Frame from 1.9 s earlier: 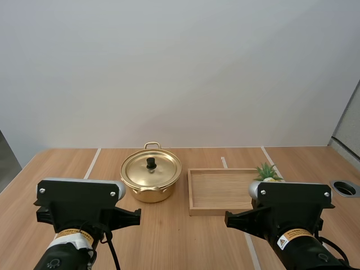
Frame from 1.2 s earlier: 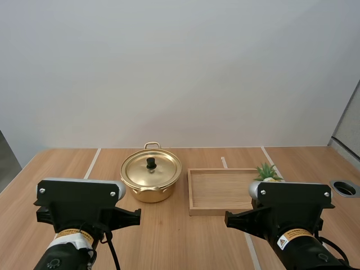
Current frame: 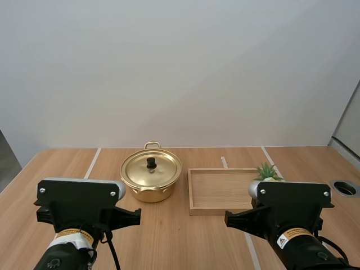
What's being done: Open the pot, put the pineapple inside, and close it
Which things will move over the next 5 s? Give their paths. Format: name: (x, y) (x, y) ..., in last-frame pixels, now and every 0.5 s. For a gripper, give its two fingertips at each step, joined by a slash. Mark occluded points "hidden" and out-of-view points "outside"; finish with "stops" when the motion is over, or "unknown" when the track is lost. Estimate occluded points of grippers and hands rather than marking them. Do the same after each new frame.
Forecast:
robot's left gripper: (105, 190)/(105, 190) (105, 190)/(105, 190) (105, 190)/(105, 190) (106, 185)/(106, 185) (101, 149)/(101, 149) (85, 107)/(85, 107) (90, 108)/(90, 108) (99, 75)/(99, 75) (120, 84)/(120, 84) (130, 99)/(130, 99) (134, 81)/(134, 81)
robot's right gripper: (256, 201)/(256, 201) (256, 200)/(256, 200) (255, 200)/(255, 200) (255, 200)/(255, 200) (263, 161)/(263, 161) (285, 97)/(285, 97) (288, 108)/(288, 108) (287, 99)/(287, 99) (297, 89)/(297, 89) (301, 73)/(301, 73) (301, 74)/(301, 74)

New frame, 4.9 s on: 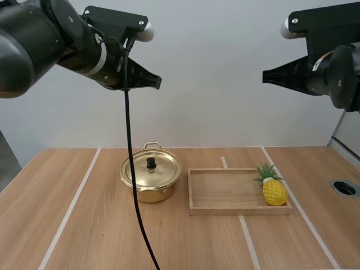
gold pot lid with black knob: (151, 168) (151, 168) (151, 168) (151, 168) (151, 168) (151, 168) (151, 168) (151, 168) (150, 168) (132, 108) (113, 47)
robot's left gripper: (134, 82)/(134, 82) (138, 95)/(138, 95) (126, 99)/(155, 105) (129, 121)/(155, 127) (135, 145)/(158, 151) (139, 155)/(160, 160) (141, 159)/(162, 164) (141, 158)/(162, 163) (148, 160)/(156, 162) (141, 120)/(150, 122) (110, 43)/(123, 46)
robot's right gripper: (301, 74)/(301, 74) (301, 76)/(301, 76) (302, 84)/(302, 84) (302, 94)/(302, 94) (301, 96)/(301, 96) (296, 97)/(296, 97) (296, 97)/(296, 97) (295, 97)/(295, 97) (294, 100)/(294, 100) stops

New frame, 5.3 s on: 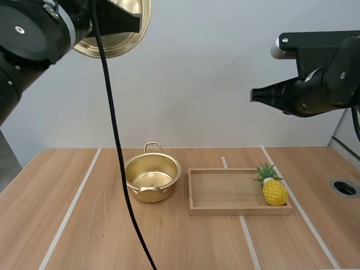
robot's left gripper: (94, 9)/(110, 12) outside outside stops
robot's right gripper: (286, 101)/(286, 101) (279, 111)/(279, 111) (285, 114)/(285, 114) (276, 138)/(276, 138) (279, 148)/(279, 148) (266, 151)/(291, 146) (262, 179)/(290, 172) (261, 188)/(286, 181) (262, 191)/(286, 183) (260, 191)/(283, 182) (261, 189)/(281, 180)

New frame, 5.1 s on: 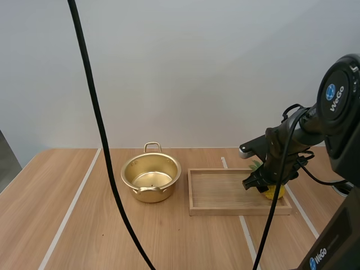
yellow toy pineapple: (269, 181) (268, 151) (283, 91) (282, 81) (263, 61) (227, 82) (192, 103) (156, 124) (155, 143) (154, 161) (153, 171)
robot's right gripper: (261, 189)/(281, 180) (257, 158)/(280, 153) (268, 98)/(298, 94) (264, 88)/(295, 87) (248, 73)/(277, 72) (224, 82)/(250, 81) (186, 107)/(208, 101) (152, 138)/(170, 128) (147, 163)/(163, 153) (148, 173)/(163, 163) (149, 183)/(164, 173)

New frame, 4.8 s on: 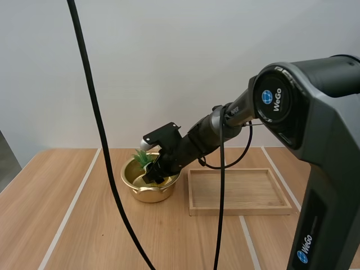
robot's left gripper: outside outside outside outside outside outside outside outside outside outside (129, 33)/(143, 38)
robot's right gripper: (149, 180)/(164, 170) (149, 184)/(164, 174) (148, 183)/(165, 172) (147, 178)/(165, 167) (144, 150)/(164, 139) (160, 126)/(182, 117) (203, 94)/(228, 87) (235, 75)/(265, 71) (260, 67)/(260, 67) (270, 53)/(270, 53) (272, 56)/(272, 56)

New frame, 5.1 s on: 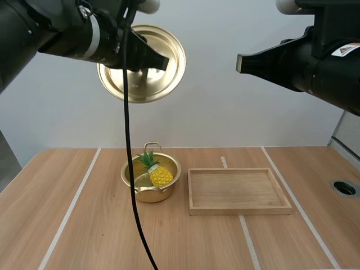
gold pot lid with black knob: (142, 64) (144, 112) (145, 139) (147, 151) (148, 163) (149, 166) stops
robot's left gripper: (134, 50)/(147, 54) (142, 102)/(152, 106) (145, 138)/(153, 142) (147, 145)/(155, 149) (147, 155)/(155, 159) (150, 159)/(157, 162) (152, 159)/(159, 162) (151, 161)/(158, 164) (150, 167)/(158, 170) (147, 167)/(165, 174) (147, 162)/(167, 169)
robot's right gripper: (271, 56)/(271, 56) (269, 60)/(269, 60) (267, 64)/(267, 64) (265, 68)/(265, 68) stops

